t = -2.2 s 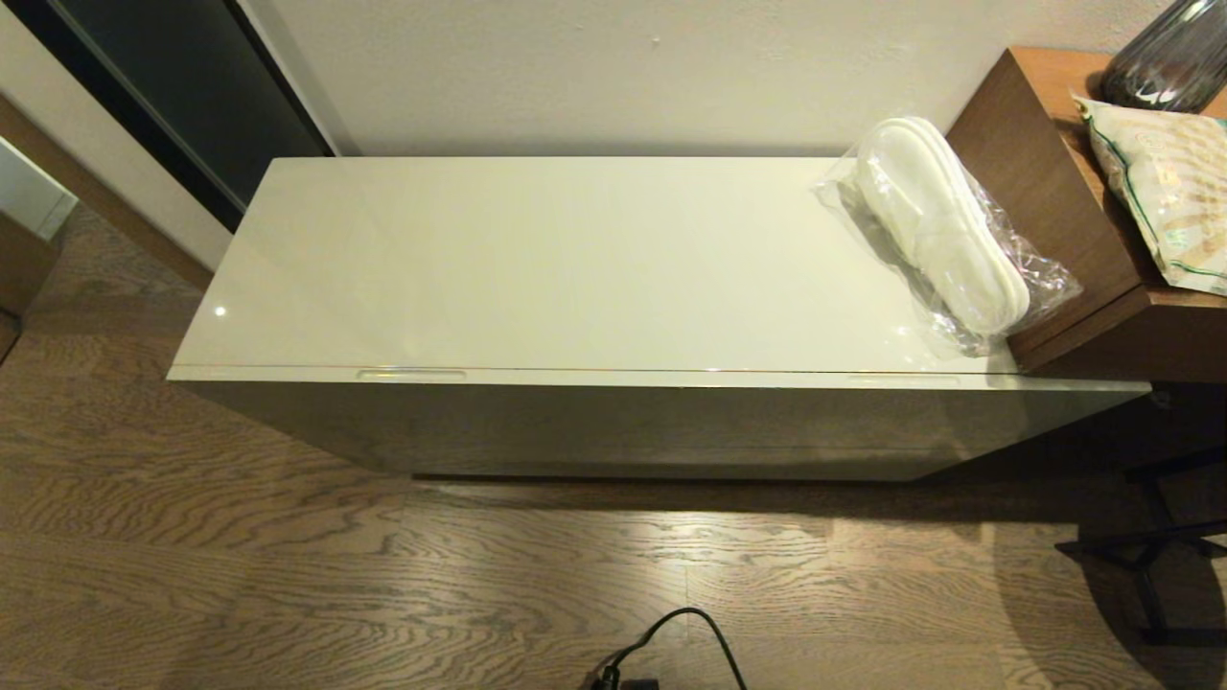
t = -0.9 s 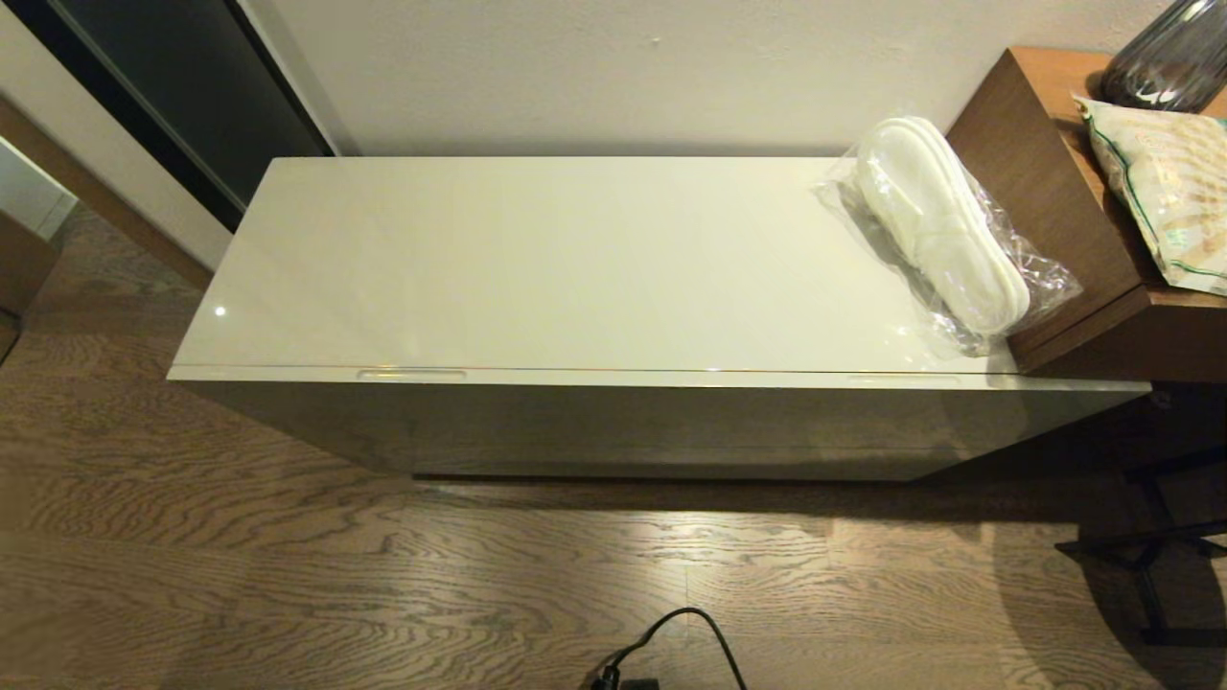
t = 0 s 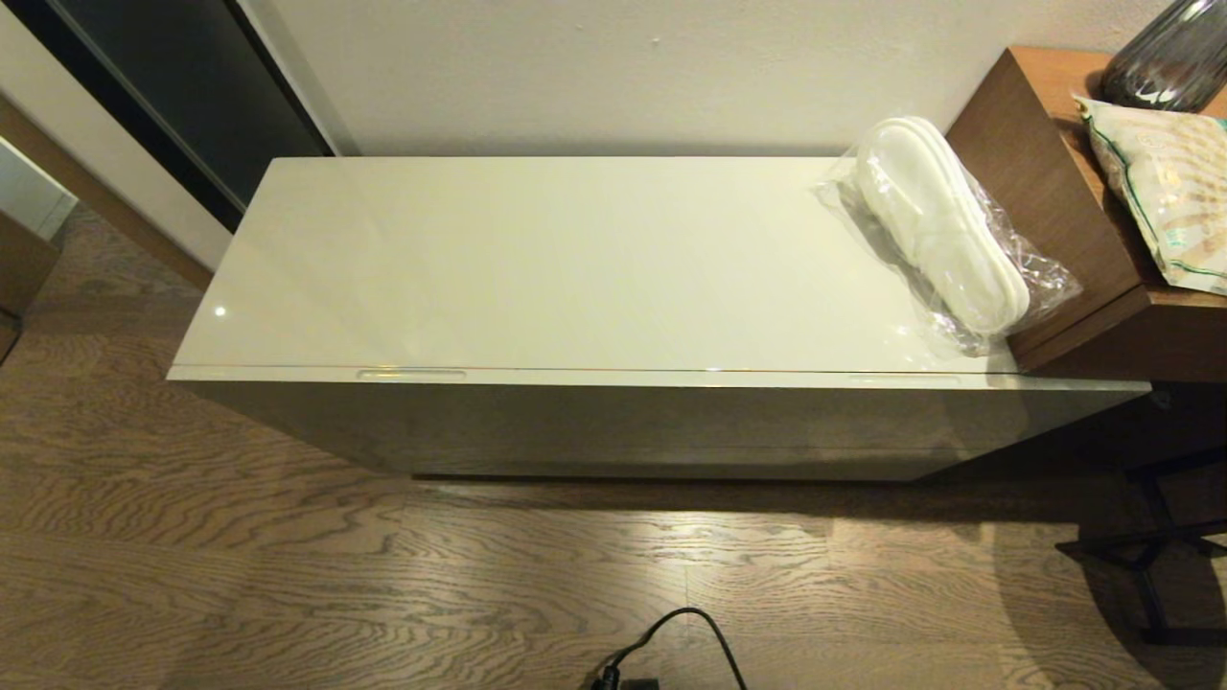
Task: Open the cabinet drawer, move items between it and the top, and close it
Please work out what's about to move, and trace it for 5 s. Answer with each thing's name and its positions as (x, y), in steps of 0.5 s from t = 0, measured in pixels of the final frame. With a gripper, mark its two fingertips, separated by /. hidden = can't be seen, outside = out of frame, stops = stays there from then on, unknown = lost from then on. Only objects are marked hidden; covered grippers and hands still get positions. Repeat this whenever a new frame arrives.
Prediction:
glossy cream cabinet drawer: (658, 408) (658, 408) (658, 408) (658, 408) (658, 408) (657, 409) (657, 410) (656, 414) (654, 452) (658, 539) (658, 531)
white slippers in plastic bag: hidden hidden hidden hidden hidden hidden hidden hidden (868, 405) (897, 524) (897, 521)
white and blue tissue pack: hidden hidden hidden hidden hidden hidden hidden hidden (437, 410) (414, 534) (414, 531)
robot's right gripper: outside outside (1215, 398)/(1218, 400) (1008, 343)/(1011, 344) (869, 378)/(872, 379) (843, 369)/(845, 370) (824, 427)/(826, 428) (818, 440)/(820, 441) (877, 521)/(879, 522) (971, 522)/(974, 524) (1051, 414)/(1055, 415)

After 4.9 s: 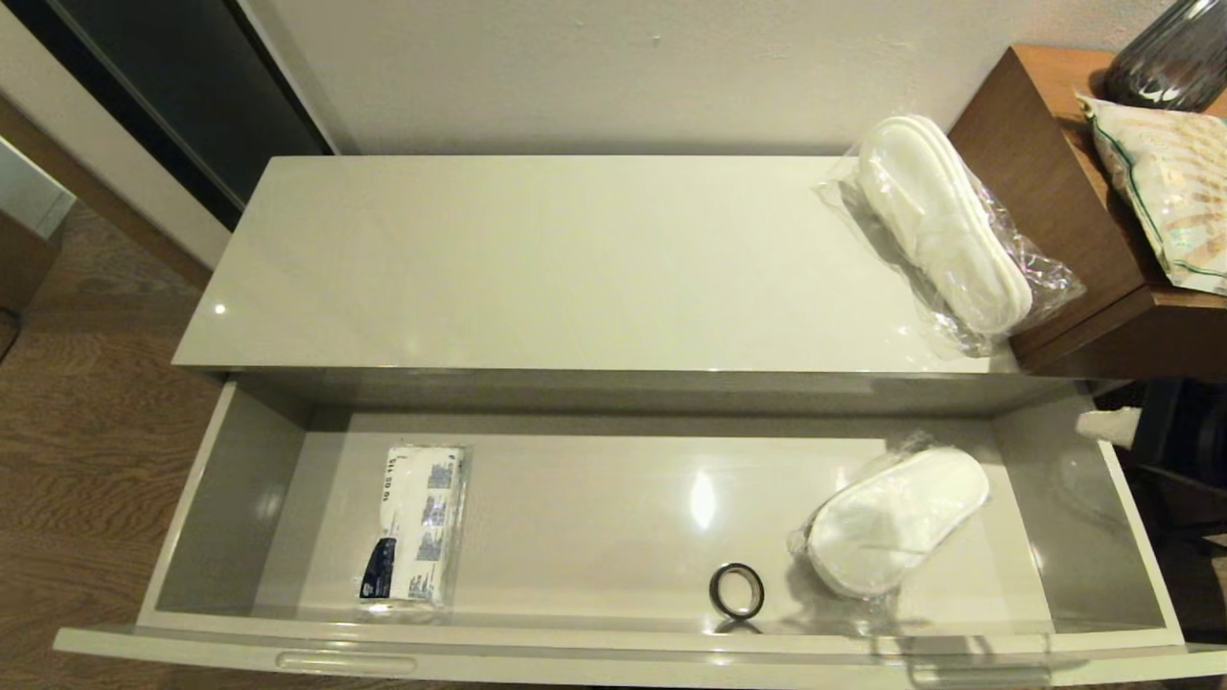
white slippers in plastic bag: (943, 230) (943, 230) (943, 230) (943, 230) (936, 230) (940, 225) (967, 215) (1010, 208) (1062, 275) (1100, 446) (1102, 572)
robot's right gripper: (1029, 427)/(1033, 428) (1085, 371)/(1090, 371) (992, 327)/(995, 327) (988, 247)/(1056, 248) (890, 282)/(979, 289) (855, 295)/(945, 303) (880, 304)/(929, 309) (927, 299)/(944, 301) (1020, 357)/(1043, 358) (1122, 648)/(1149, 649) outside

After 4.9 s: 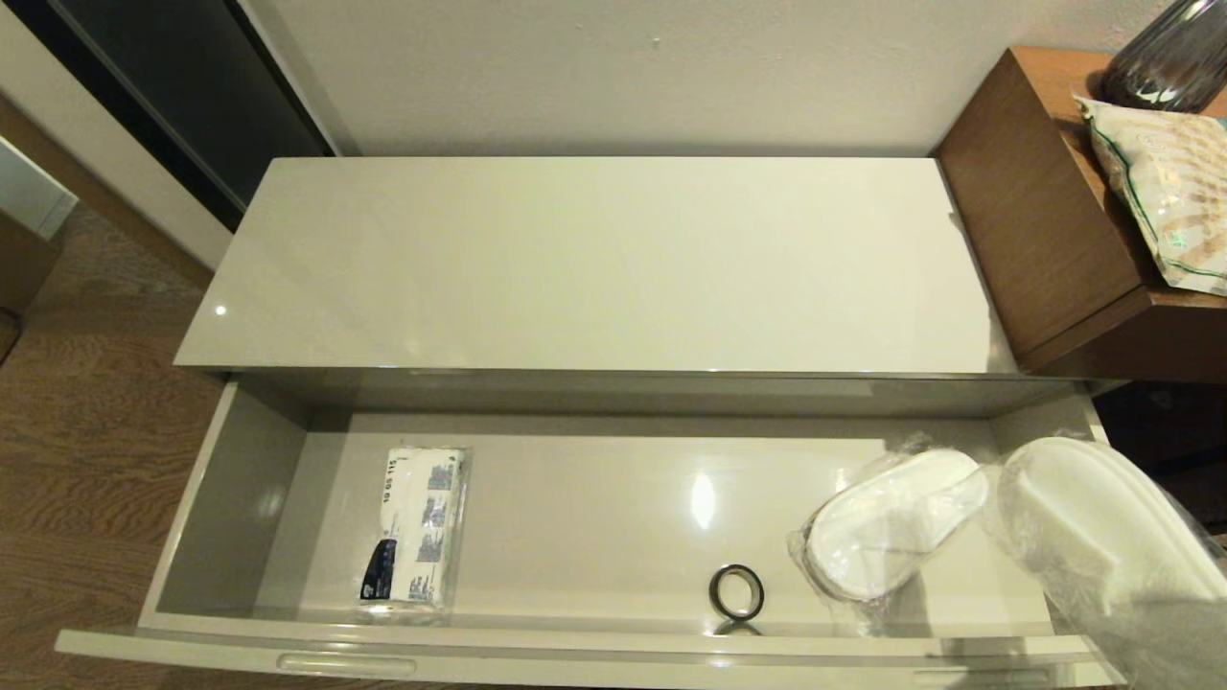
white slippers in plastic bag: (1127, 571) (1033, 574) (939, 577) (914, 568) (888, 559) (865, 541) (844, 516) stops
white slippers in plastic bag: (897, 521) (897, 521) (897, 521) (908, 525) (920, 528) (926, 530) stops
robot's right gripper: outside outside (868, 674)/(887, 675) (800, 607)/(816, 613) (788, 591)/(850, 614) (798, 540)/(885, 573) (830, 495)/(936, 535) (984, 524)/(1105, 566) outside stops

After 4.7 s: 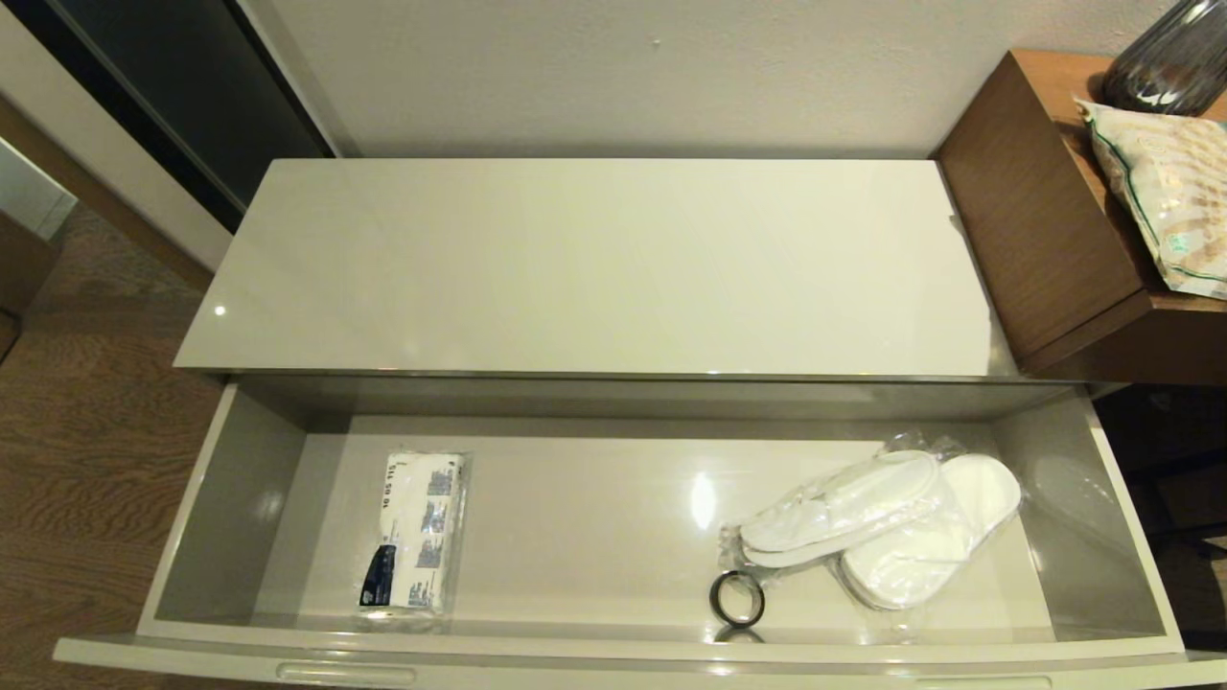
robot's left gripper: outside outside outside outside outside outside outside outside outside outside (113, 503)/(119, 503)

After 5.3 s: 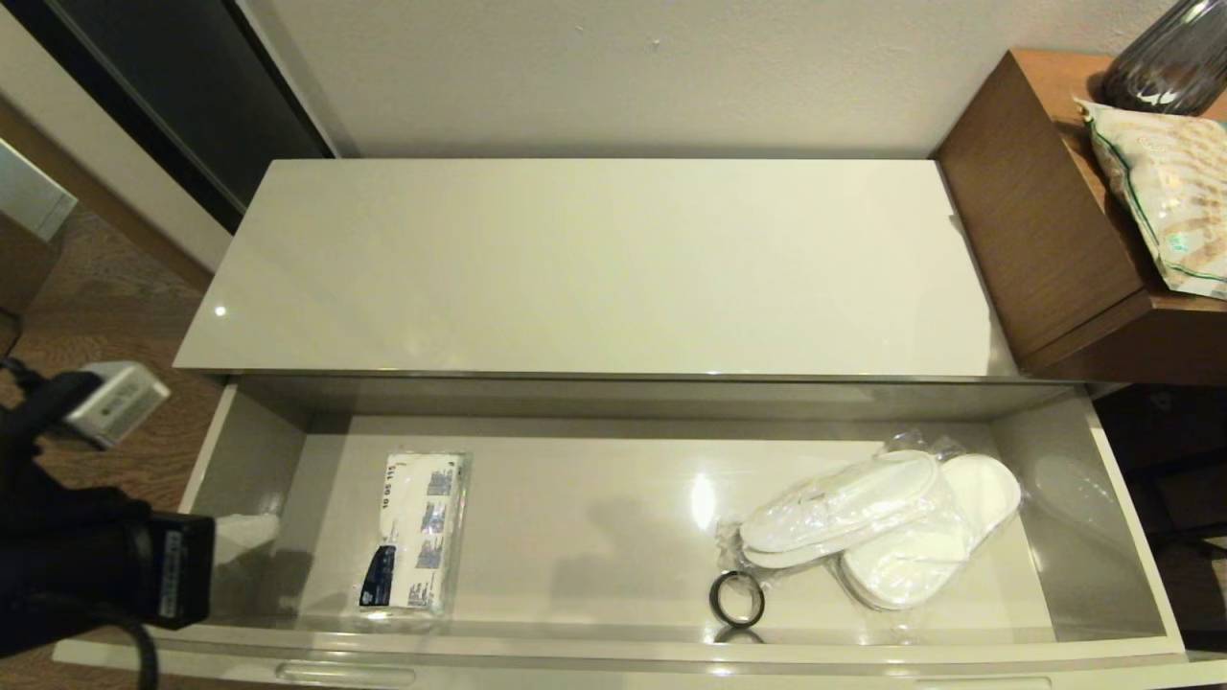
robot's left gripper: (272, 509)/(276, 509) (334, 559)/(338, 559) (309, 559)/(357, 559) (338, 520)/(413, 520) (367, 436)/(442, 451) (382, 435)/(452, 462) (363, 434)/(441, 459) (345, 480)/(431, 509) (332, 538)/(422, 559) (363, 506)/(442, 522) (365, 513)/(441, 528)

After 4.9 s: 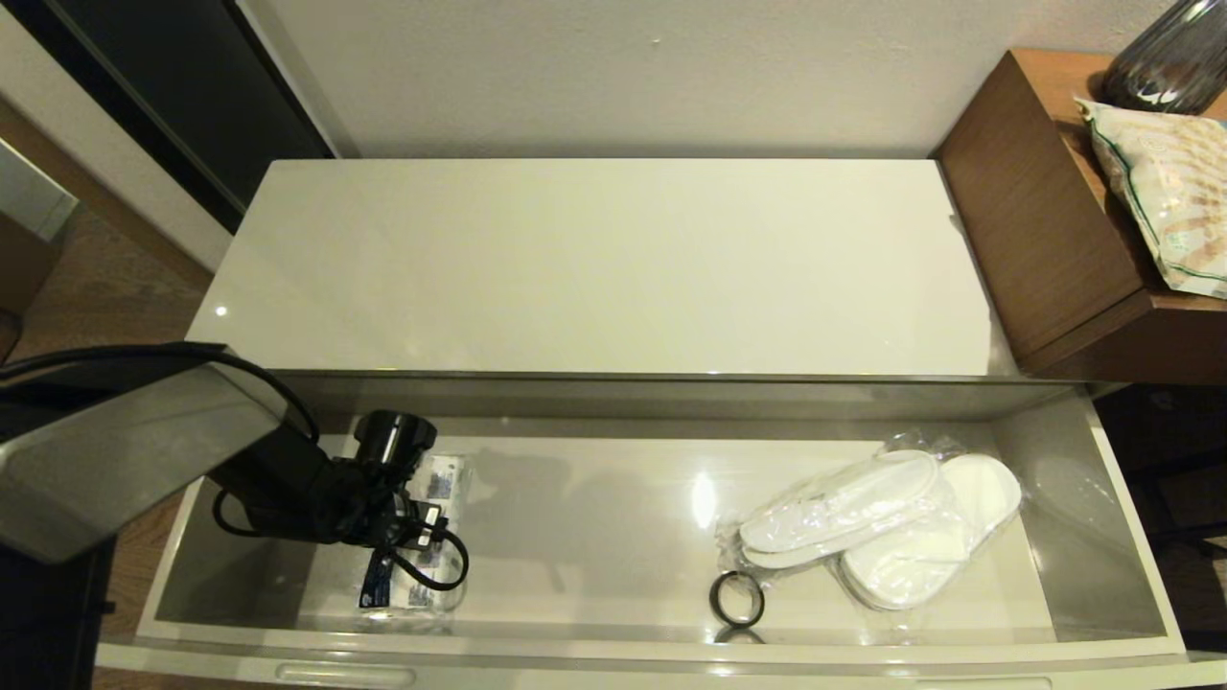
white and blue tissue pack: (414, 537) (420, 531) (426, 527) (422, 525) (410, 518) (389, 512) (383, 507) (387, 506) (396, 510) stops
robot's left gripper: (364, 512)/(439, 528) (376, 507)/(449, 522) (384, 516)/(457, 528) (406, 527)/(443, 533) (406, 506)/(426, 510) (390, 491)/(393, 492) (371, 484)/(374, 485) (362, 473)/(366, 474) (368, 473)/(372, 474) (363, 459)/(414, 472) (355, 487)/(423, 503)

